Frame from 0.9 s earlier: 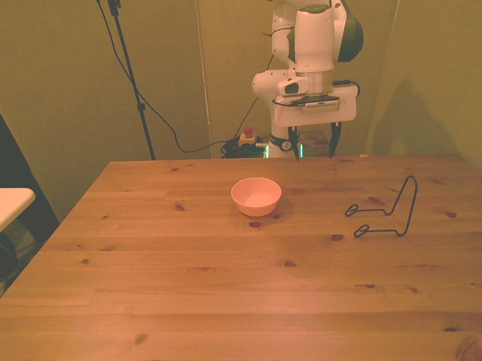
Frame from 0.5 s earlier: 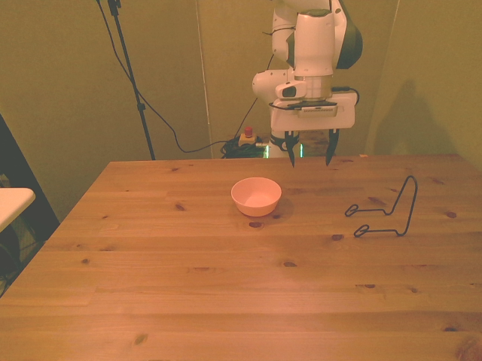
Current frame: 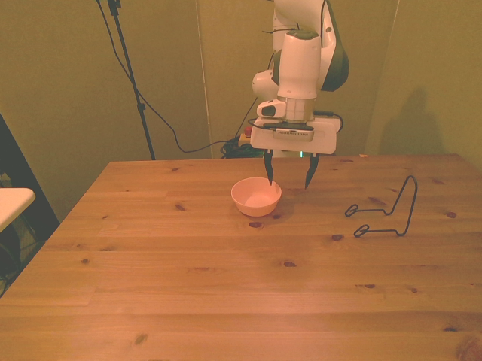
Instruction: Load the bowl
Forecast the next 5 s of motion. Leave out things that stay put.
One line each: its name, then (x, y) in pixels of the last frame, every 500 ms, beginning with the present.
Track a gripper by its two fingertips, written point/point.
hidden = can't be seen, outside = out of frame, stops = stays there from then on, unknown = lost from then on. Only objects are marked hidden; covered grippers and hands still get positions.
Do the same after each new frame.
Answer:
pink plastic bowl: (256, 197) (256, 197) (256, 197) (256, 197) (267, 195) (311, 174) (360, 173) (375, 181) (382, 190) (385, 194) (384, 199)
robot gripper: (271, 186)/(306, 189) (261, 197)/(296, 202) (265, 201)/(288, 205) (273, 202)/(282, 205) (287, 190)/(292, 193) (332, 161)/(337, 163) (378, 155)/(384, 155) (390, 162)/(397, 160) (395, 169)/(401, 167) (397, 174)/(403, 172) (395, 180)/(402, 177)

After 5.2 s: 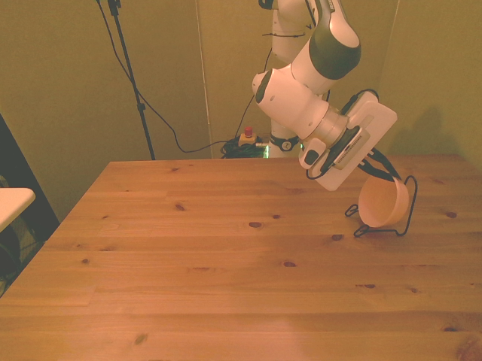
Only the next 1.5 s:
robot gripper: (395, 182)/(401, 179) (394, 184)/(402, 180) (392, 184)/(404, 173) (385, 178)/(404, 156)

